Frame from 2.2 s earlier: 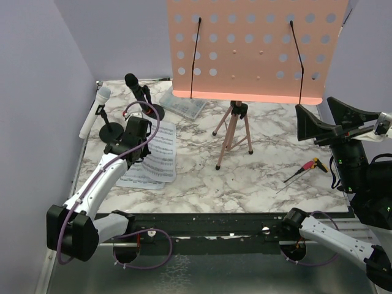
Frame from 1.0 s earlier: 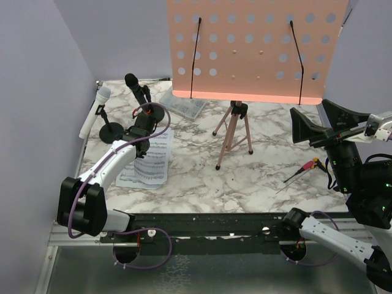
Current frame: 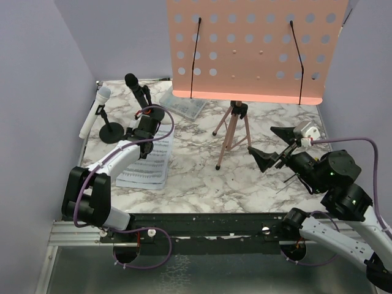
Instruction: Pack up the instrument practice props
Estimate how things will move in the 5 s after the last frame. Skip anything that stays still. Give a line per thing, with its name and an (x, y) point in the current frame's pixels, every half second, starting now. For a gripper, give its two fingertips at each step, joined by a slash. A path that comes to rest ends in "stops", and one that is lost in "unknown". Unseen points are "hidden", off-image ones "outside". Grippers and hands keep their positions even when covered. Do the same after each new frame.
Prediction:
robot's left gripper: (124, 149)/(131, 150) (129, 144)/(146, 144) (159, 136)/(176, 137) (184, 127)/(199, 133) (197, 117)/(212, 125) (202, 115)/(217, 123) (202, 115)/(218, 123) (205, 111)/(220, 120) (206, 107)/(221, 117) (214, 109)/(231, 121) (206, 112)/(224, 123)
robot's right gripper: (248, 146)/(268, 128) (240, 148)/(261, 134) (232, 133)/(254, 124) (245, 120)/(263, 113) (236, 120)/(249, 112) (238, 116)/(247, 109) (240, 114)/(245, 110) (244, 114)/(247, 110) (247, 114)/(250, 108) (244, 127)/(260, 116) (248, 113)/(260, 111)

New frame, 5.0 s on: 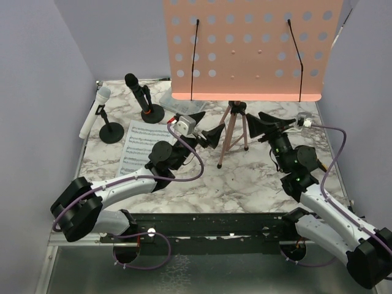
robot's left gripper: (206, 112)/(224, 123) (203, 114)/(221, 125) (203, 115)/(221, 125) (203, 114)/(221, 125) (204, 114)/(222, 125) (210, 107)/(228, 119) (205, 104)/(222, 116) (196, 93)/(207, 107) (212, 85)/(214, 95) (204, 98)/(207, 106) (197, 108)/(202, 116)
robot's right gripper: (248, 113)/(260, 111) (248, 102)/(254, 107) (244, 109)/(249, 113) (240, 111)/(246, 113) (241, 115)/(244, 115) (240, 120)/(247, 116) (240, 126)/(251, 118) (236, 131)/(247, 122) (236, 135)/(246, 125) (235, 128)/(246, 120) (238, 105)/(251, 96)

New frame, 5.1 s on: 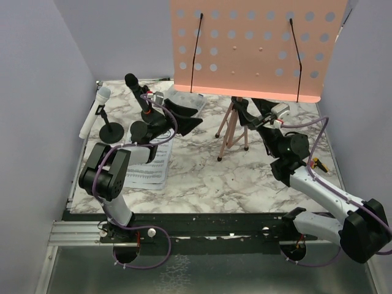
pink perforated music stand: (253, 61) (251, 60) (248, 59) (245, 59) (239, 61) (232, 65) (225, 69) (224, 67) (227, 65) (231, 67) (235, 68)
robot's left gripper: (197, 109)/(202, 118) (207, 115)/(215, 127) (212, 119)/(222, 131) (216, 121)/(227, 133) (193, 101)/(206, 111) (204, 78)/(212, 92) (221, 76)/(225, 94) (231, 77)/(233, 90) (232, 78)/(234, 82) (237, 80)/(239, 83) (239, 81)/(242, 84)
robot's right gripper: (236, 100)/(249, 92) (238, 91)/(241, 90) (234, 91)/(242, 87) (236, 86)/(237, 86) (234, 90)/(235, 90) (230, 94)/(231, 93) (227, 95)/(228, 94) (225, 94)/(226, 94) (226, 116)/(237, 107) (224, 128)/(231, 123) (225, 122)/(225, 121)

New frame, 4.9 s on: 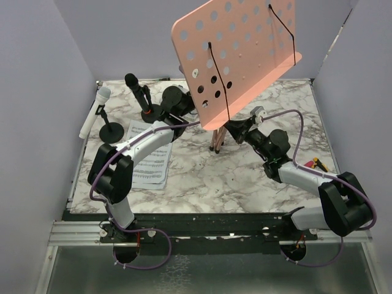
pink perforated music stand: (235, 67) (236, 72) (240, 73) (248, 70) (260, 76) (274, 111) (274, 127) (276, 132) (282, 132) (283, 130) (279, 126)
robot's left gripper: (238, 80)/(241, 84) (238, 84)/(241, 87) (241, 86)/(244, 89) (251, 88)/(254, 91) (266, 91)/(268, 93) (270, 122)/(273, 122) (270, 133)/(272, 132) (251, 132)/(257, 128) (233, 141)/(241, 137) (197, 118)/(213, 121) (162, 126)/(183, 128)
robot's right gripper: (225, 121)/(225, 121) (229, 119)/(243, 107) (220, 122)/(233, 111) (223, 120)/(230, 114) (244, 132)/(253, 129) (250, 158)/(258, 160) (253, 164)/(262, 167) (256, 158)/(264, 162) (265, 157)/(274, 161) (268, 159)/(278, 161) (265, 142)/(281, 147)

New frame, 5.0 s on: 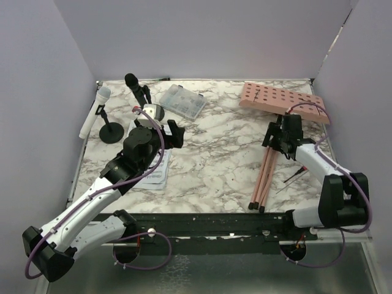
black microphone on round-base stand: (145, 100) (145, 100) (145, 100) (145, 100) (149, 100) (167, 104) (205, 129) (224, 149) stops
robot's left gripper: (162, 126)/(184, 128) (151, 108)/(174, 105) (123, 96)/(143, 89) (128, 88)/(143, 83) (132, 82)/(143, 81) (155, 68)/(167, 70) (209, 90)/(219, 98) (226, 125)/(233, 135) (223, 128)/(229, 138) (221, 126)/(228, 136) (224, 120)/(234, 131)
robot's right gripper: (265, 142)/(281, 147) (275, 121)/(296, 128) (272, 125)/(293, 128) (271, 125)/(293, 126) (268, 127)/(289, 126) (266, 128)/(288, 125) (260, 134)/(280, 127) (258, 137)/(274, 138) (266, 134)/(283, 140) (250, 139)/(266, 133) (236, 146)/(246, 135)

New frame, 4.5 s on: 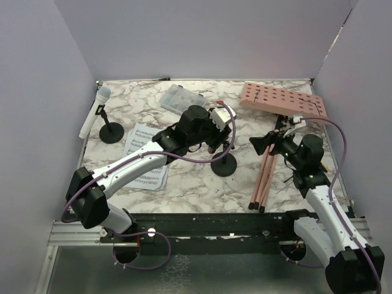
black microphone on round-base stand: (222, 149) (222, 149) (221, 148) (220, 147) (220, 146) (220, 146) (219, 146) (219, 146) (218, 146) (216, 146) (212, 147)
robot's left gripper: (221, 127)/(228, 136) (224, 122)/(233, 132) (222, 109)/(237, 122) (201, 111)/(218, 120) (204, 125)/(219, 133) (210, 120)/(225, 128) (212, 123)/(224, 128) (214, 122)/(223, 125) (213, 121)/(222, 125) (210, 122)/(219, 126) (205, 121)/(215, 125)
robot's right gripper: (251, 138)/(267, 134) (237, 146)/(247, 135) (224, 150)/(231, 137) (219, 144)/(225, 132) (222, 142)/(224, 139) (221, 141)/(223, 139) (221, 141)/(222, 138) (220, 141)/(222, 138) (220, 141)/(222, 138) (218, 142)/(219, 139) (215, 142)/(217, 139)

